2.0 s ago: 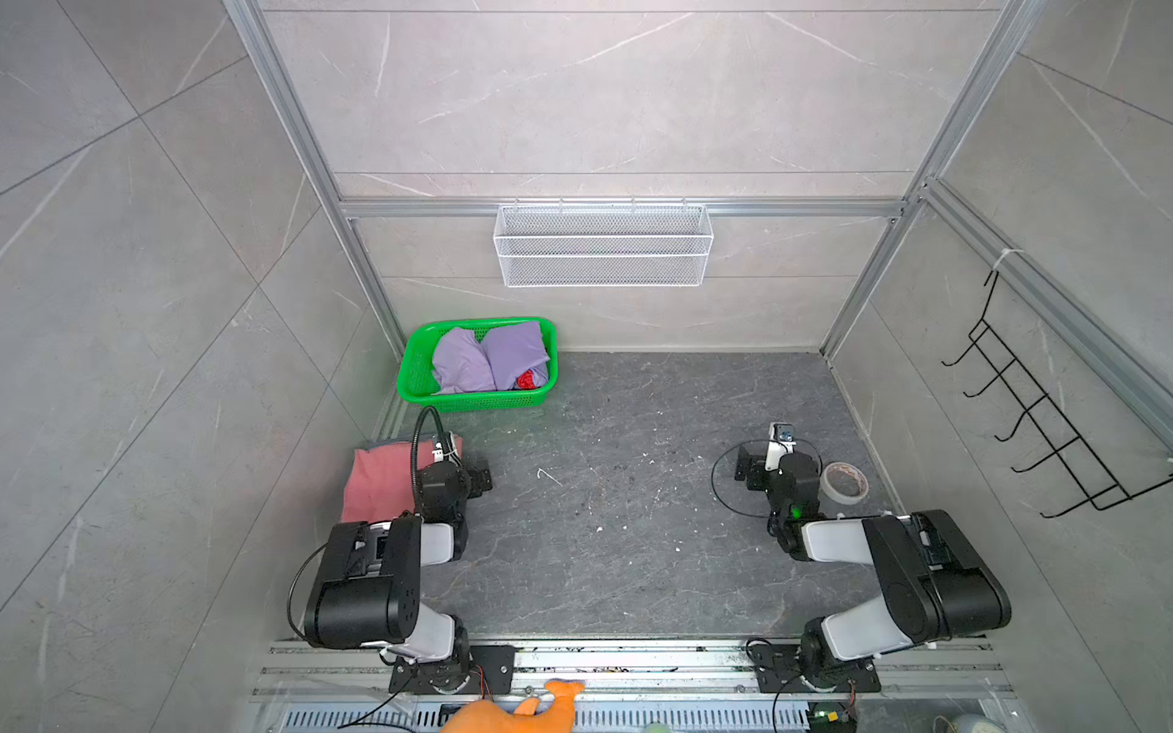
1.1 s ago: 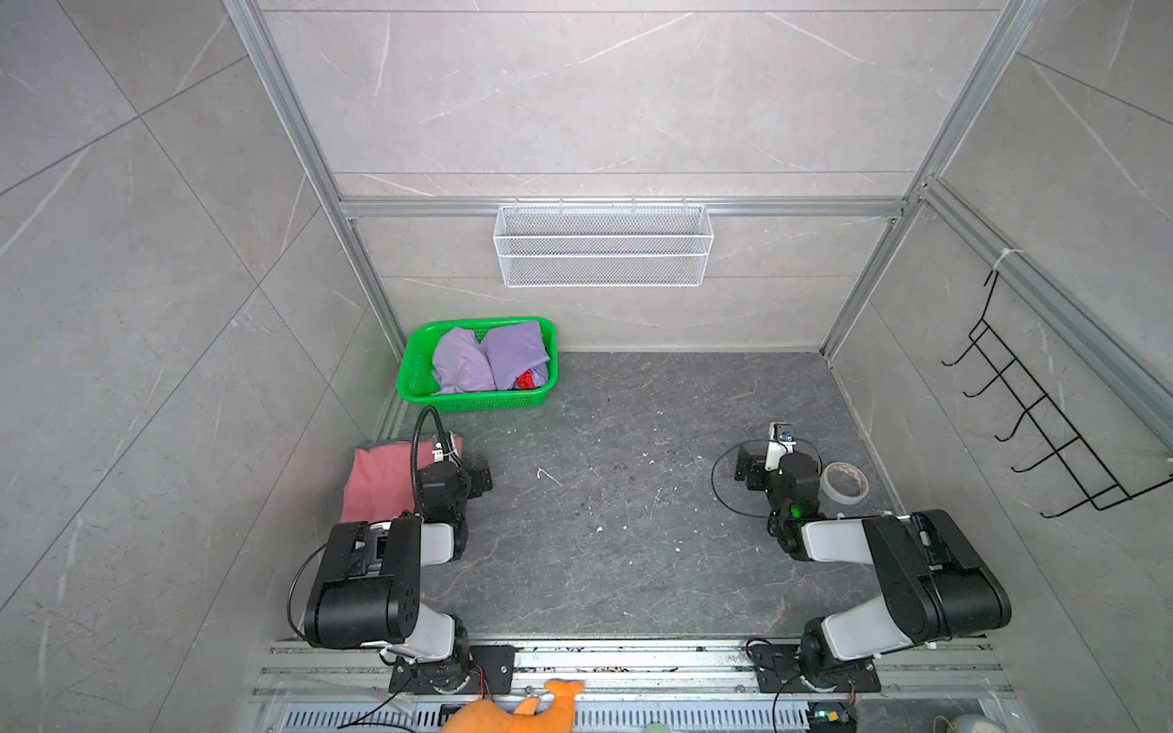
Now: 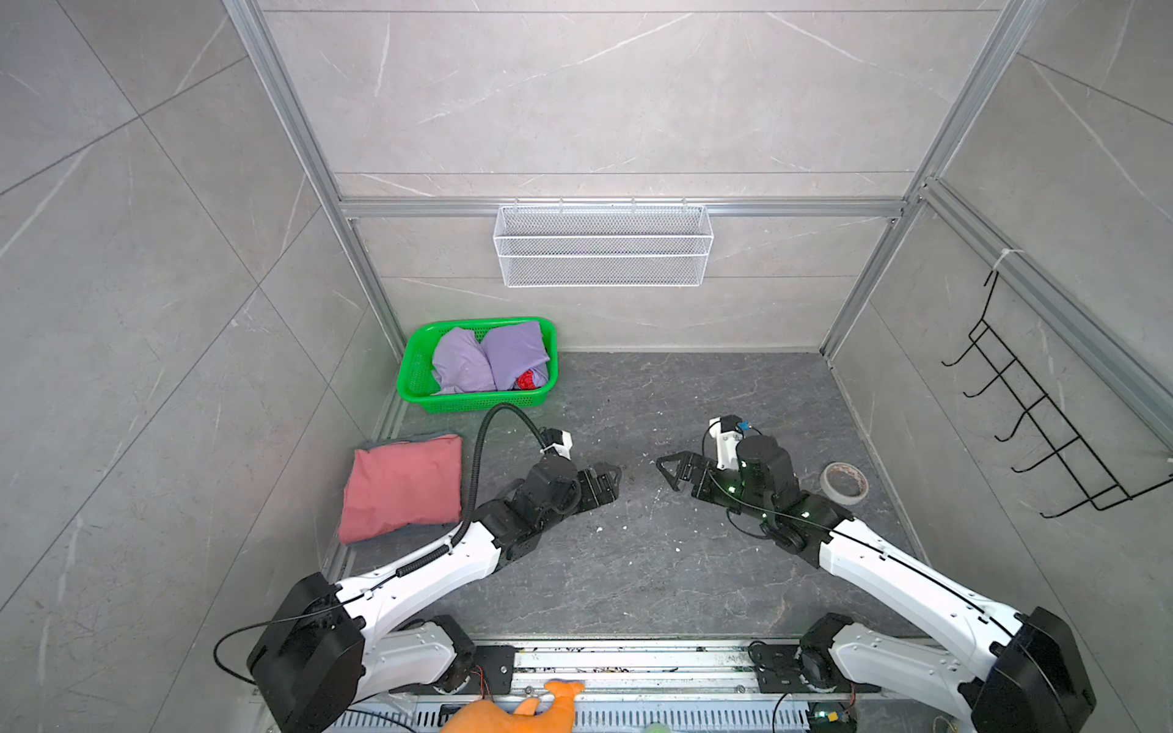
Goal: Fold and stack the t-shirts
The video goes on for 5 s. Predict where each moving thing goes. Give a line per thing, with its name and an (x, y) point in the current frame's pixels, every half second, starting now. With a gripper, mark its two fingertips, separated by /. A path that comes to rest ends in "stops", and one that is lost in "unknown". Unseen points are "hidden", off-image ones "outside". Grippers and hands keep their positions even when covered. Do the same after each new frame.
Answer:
purple printed t-shirt: (515, 354) (515, 354) (515, 354) (515, 354) (515, 354) (517, 354) (515, 361) (511, 324) (559, 360) (649, 495) (649, 495)
robot's left gripper: (580, 485)/(618, 471) (587, 471)/(622, 459) (500, 416)/(543, 399) (490, 400)/(524, 388) (502, 375)/(527, 366) (516, 368)/(519, 367) (512, 347)/(514, 346) (502, 299)/(504, 299) (577, 319)/(580, 319) (618, 442)/(647, 442) (574, 526)/(598, 523)
robot's right gripper: (658, 462)/(690, 473) (647, 459)/(679, 476) (645, 396)/(685, 405) (610, 413)/(650, 413) (593, 419)/(632, 415) (580, 417)/(618, 412) (581, 419)/(619, 414) (587, 411)/(627, 404) (635, 385)/(681, 377) (704, 423)/(756, 422) (690, 495)/(731, 501)

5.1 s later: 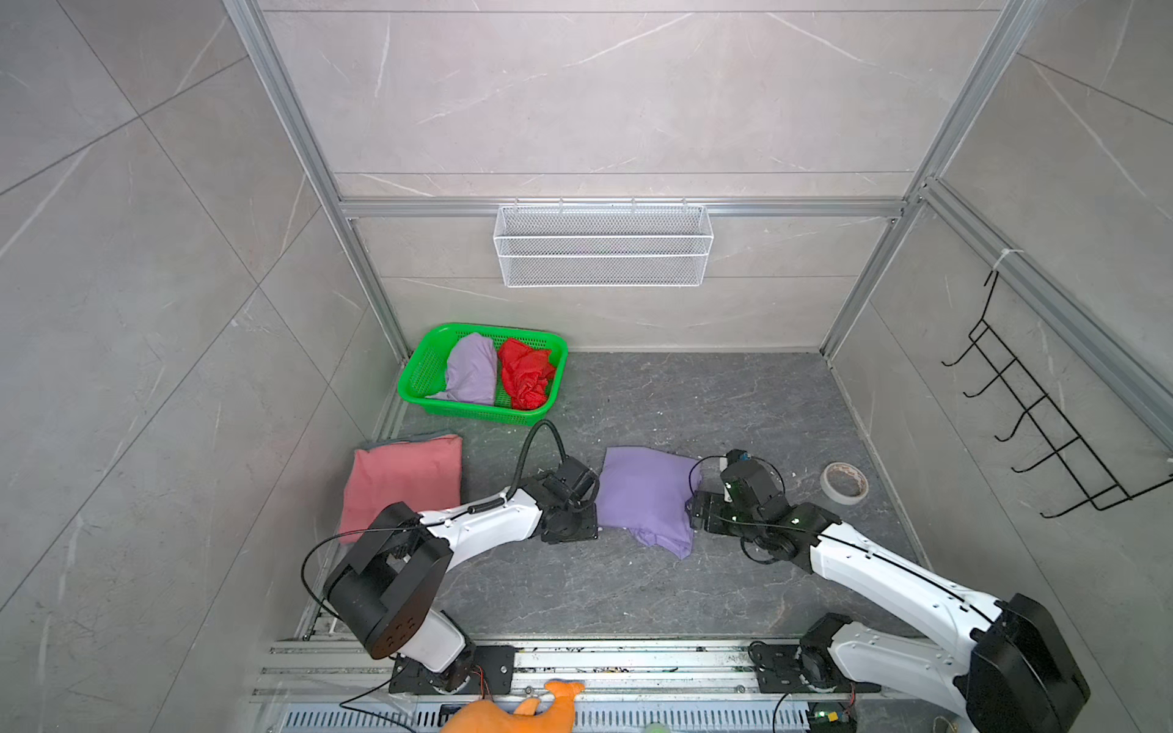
purple printed t-shirt: (649, 495) (649, 495) (654, 489) (659, 482) (673, 464) (686, 463) (664, 489) (665, 491) stops
robot's left gripper: (573, 532)/(596, 529) (599, 516)/(607, 514) (606, 513)/(606, 513) (614, 474)/(615, 474) (611, 422)/(612, 422) (630, 416)/(630, 416) (577, 408)/(604, 397) (623, 490)/(647, 491) (641, 520)/(658, 524) (651, 519)/(652, 519) (702, 452)/(702, 452)
robot's right gripper: (686, 505)/(726, 511) (677, 521)/(701, 526) (680, 523)/(685, 524) (696, 451)/(697, 451) (725, 401)/(726, 400) (717, 391)/(720, 391) (670, 393)/(702, 394) (689, 485)/(719, 490) (684, 493)/(712, 501) (692, 487)/(721, 494) (698, 471)/(726, 468)

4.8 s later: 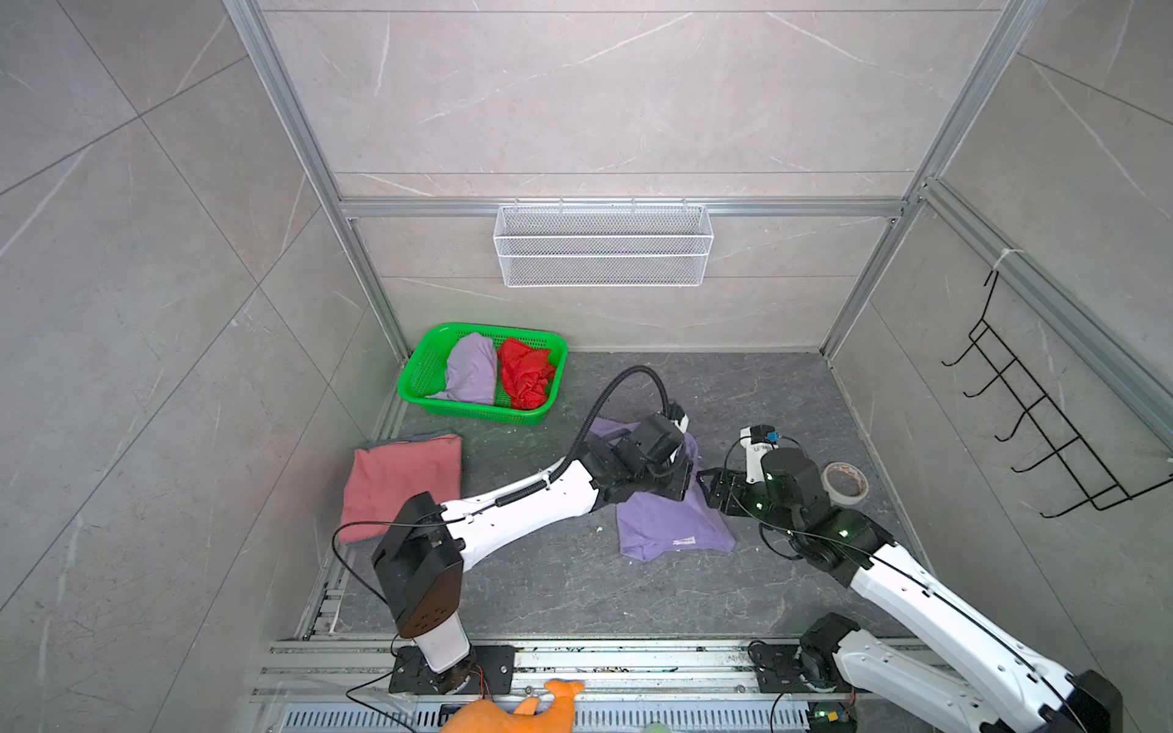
purple printed t-shirt: (667, 495) (660, 509) (661, 508) (671, 503) (674, 502) (674, 502) (674, 502) (673, 505) (651, 524) (636, 537) (636, 537)
robot's left gripper: (683, 477)/(684, 477) (712, 450)/(713, 450) (682, 445)/(704, 447) (624, 507)/(647, 513) (674, 503)/(697, 511) (680, 506)/(702, 513) (683, 511)/(685, 512) (578, 479)/(579, 479) (506, 528)/(530, 523) (641, 479)/(665, 489) (666, 480)/(687, 493)
robot's right gripper: (697, 475)/(728, 479) (691, 477)/(717, 469) (703, 470)/(707, 470) (741, 499)/(743, 500) (748, 516)/(750, 517) (750, 511)/(751, 512) (750, 511)/(752, 512) (759, 488)/(761, 489) stops

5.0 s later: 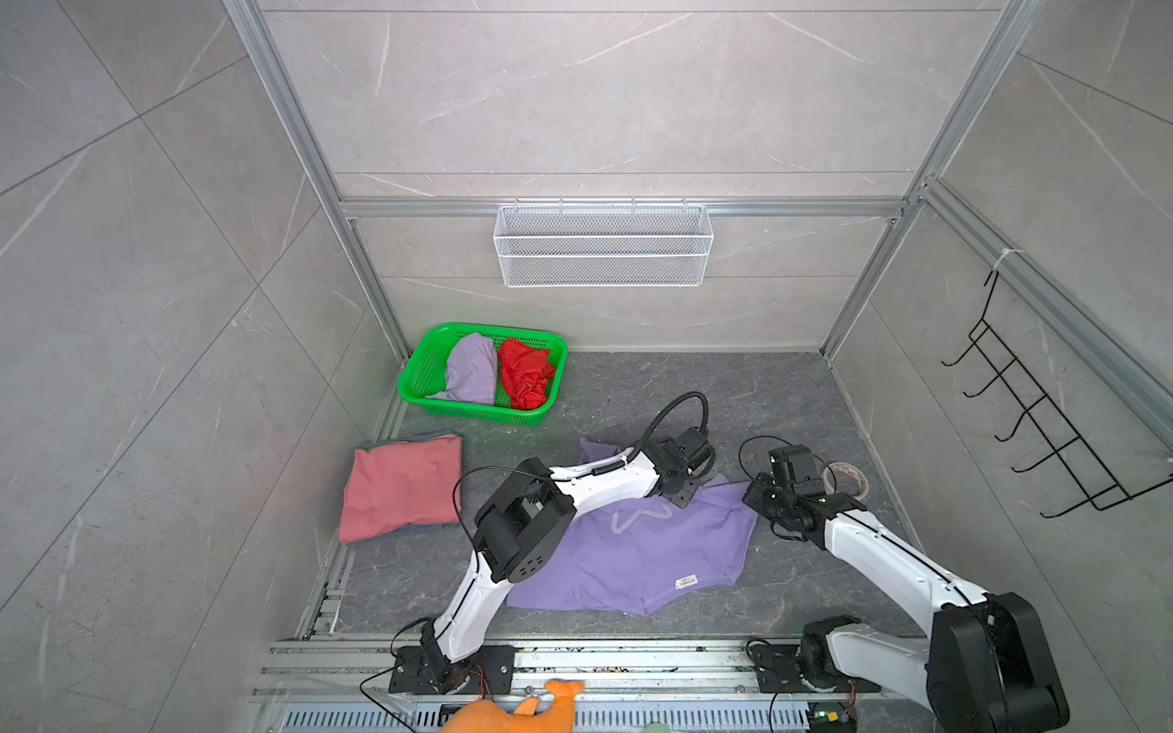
purple printed t-shirt: (636, 537) (636, 537) (647, 520) (701, 450) (743, 411) (721, 448) (684, 504) (669, 526) (669, 526) (674, 507) (680, 481)
robot's left gripper: (666, 479)/(687, 492) (676, 491)/(678, 492) (659, 455)/(659, 456) (558, 351)/(559, 351) (486, 380)/(487, 380) (562, 378)/(563, 378) (540, 391)/(571, 378) (564, 437)/(593, 428) (570, 484)/(598, 473) (583, 463)/(610, 452) (585, 425)/(609, 413)
robot's right gripper: (755, 495)/(757, 496) (756, 494)/(758, 495) (758, 474)/(760, 474) (806, 342)/(808, 342) (968, 287)/(973, 287) (809, 287)/(820, 286) (774, 328)/(805, 328) (735, 376)/(760, 383) (715, 447)/(735, 459) (711, 434)/(731, 445) (724, 400)/(741, 412)

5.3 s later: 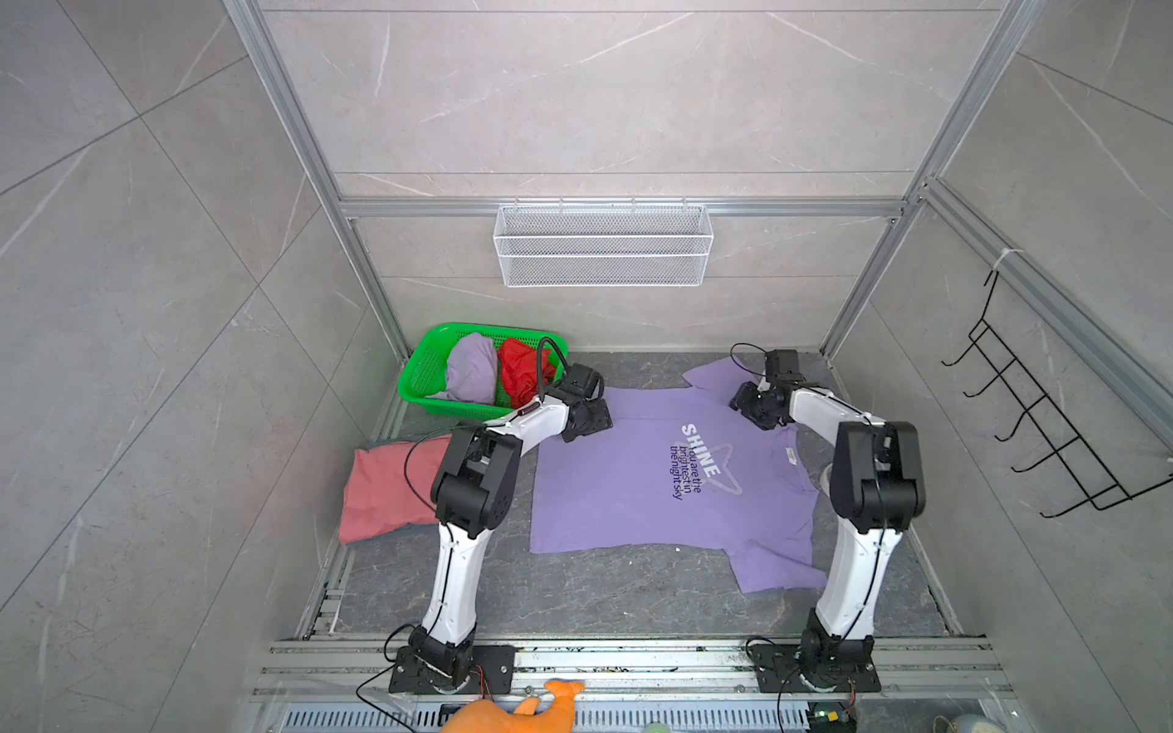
purple printed t-shirt: (682, 471) (682, 471) (682, 471) (682, 471) (682, 471) (682, 471) (682, 471) (682, 471) (682, 471) (679, 482) (674, 507)
green plastic basket: (484, 374) (484, 374) (484, 374) (484, 374) (484, 374) (484, 374) (480, 372) (462, 369) (444, 368) stops
crumpled red t-shirt: (526, 374) (526, 374) (526, 374) (526, 374) (526, 374) (526, 374) (523, 372) (506, 369) (486, 368) stops
crumpled pale lilac t-shirt: (469, 370) (469, 370) (469, 370) (469, 370) (469, 370) (469, 370) (468, 369) (452, 368) (433, 366) stops
robot's left gripper: (582, 431)/(608, 421) (555, 460)/(586, 452) (522, 537)/(553, 523) (573, 469)/(601, 456) (562, 491)/(590, 478) (543, 508)/(572, 495) (588, 418)/(616, 408) (555, 396)/(580, 383) (549, 409)/(572, 395) (579, 435)/(602, 421) (565, 474)/(589, 459)
robot's right gripper: (731, 402)/(749, 414) (767, 430)/(794, 447) (781, 493)/(808, 516) (748, 434)/(770, 455) (756, 448)/(781, 469) (766, 471)/(789, 495) (721, 405)/(748, 427) (711, 412)/(738, 433) (715, 407)/(743, 428) (712, 420)/(739, 440) (723, 470)/(753, 492)

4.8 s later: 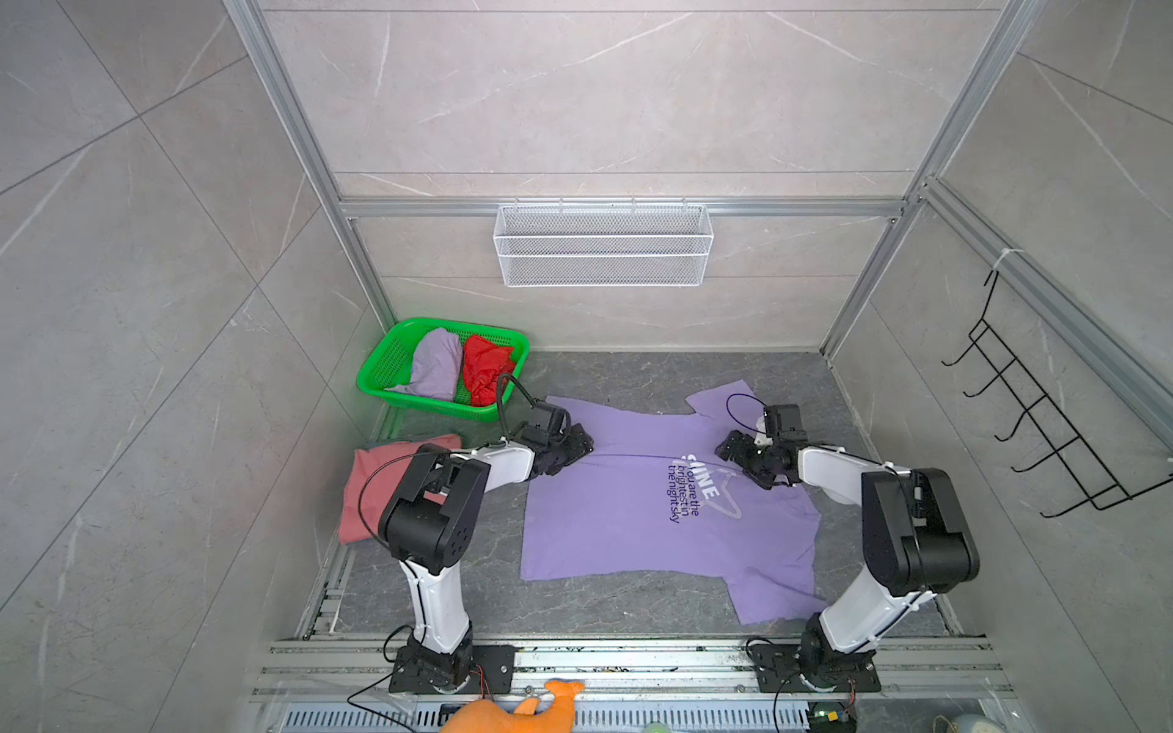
purple printed t-shirt: (674, 498) (673, 519) (673, 519) (673, 519) (673, 519) (673, 516) (673, 508) (673, 500) (674, 507) (674, 513) (674, 524)
robot's left gripper: (568, 458)/(591, 443) (561, 432)/(589, 423) (540, 411)/(565, 406) (539, 418)/(558, 414) (553, 416)/(556, 416) (554, 416)/(555, 416) (555, 403)/(556, 403) (549, 398)/(549, 398) (541, 411)/(542, 411) (537, 429)/(537, 429) (533, 454)/(533, 453)
robot's right gripper: (717, 452)/(746, 472) (734, 427)/(766, 445) (727, 379)/(760, 393) (724, 375)/(755, 387) (725, 386)/(754, 396) (735, 395)/(743, 396) (748, 377)/(749, 378) (766, 371)/(767, 371) (783, 388)/(785, 388) (787, 418)/(788, 418) (785, 473)/(787, 474)

